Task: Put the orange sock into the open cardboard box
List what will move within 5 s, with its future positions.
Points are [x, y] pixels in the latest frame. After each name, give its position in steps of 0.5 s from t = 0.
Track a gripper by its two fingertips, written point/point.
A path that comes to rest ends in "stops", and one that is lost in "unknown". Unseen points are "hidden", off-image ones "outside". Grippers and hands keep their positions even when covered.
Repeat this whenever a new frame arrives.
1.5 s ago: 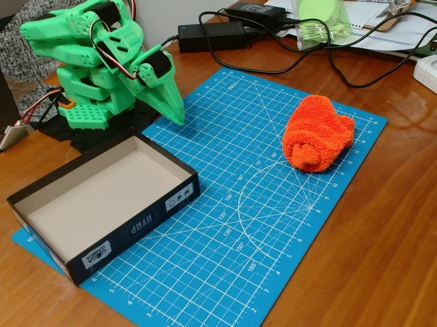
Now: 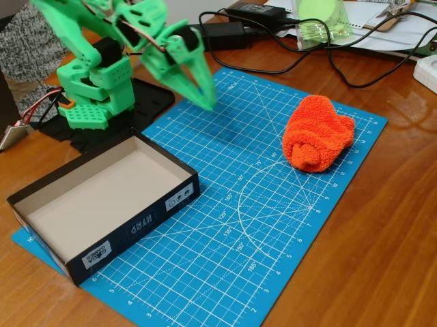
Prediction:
orange fuzzy sock: [318, 134] [318, 136] [319, 138] [257, 149] [178, 162] [99, 175] [92, 183] [103, 190] [117, 186] [114, 177] [92, 183]
gripper: [215, 109]/[216, 107] [266, 138]/[300, 124] [303, 155]/[329, 143] [284, 129]/[286, 127] [149, 132]/[151, 131] [76, 175]/[78, 174] [82, 190]/[100, 188] [91, 190]/[104, 188] [105, 177]/[146, 170] [109, 135]/[150, 132] [128, 112]/[163, 98]

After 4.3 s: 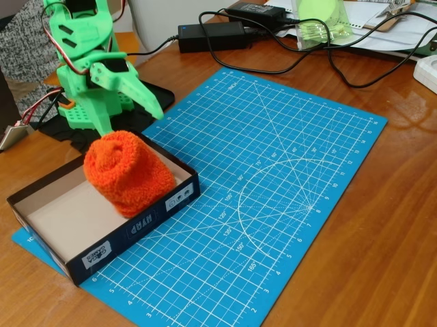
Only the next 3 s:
orange fuzzy sock: [128, 174] [94, 181] [91, 185] stops
gripper: [115, 144]/[155, 137] [105, 134]/[144, 130] [191, 89]/[223, 62] [186, 125]/[193, 122] [177, 127]/[177, 127] stops

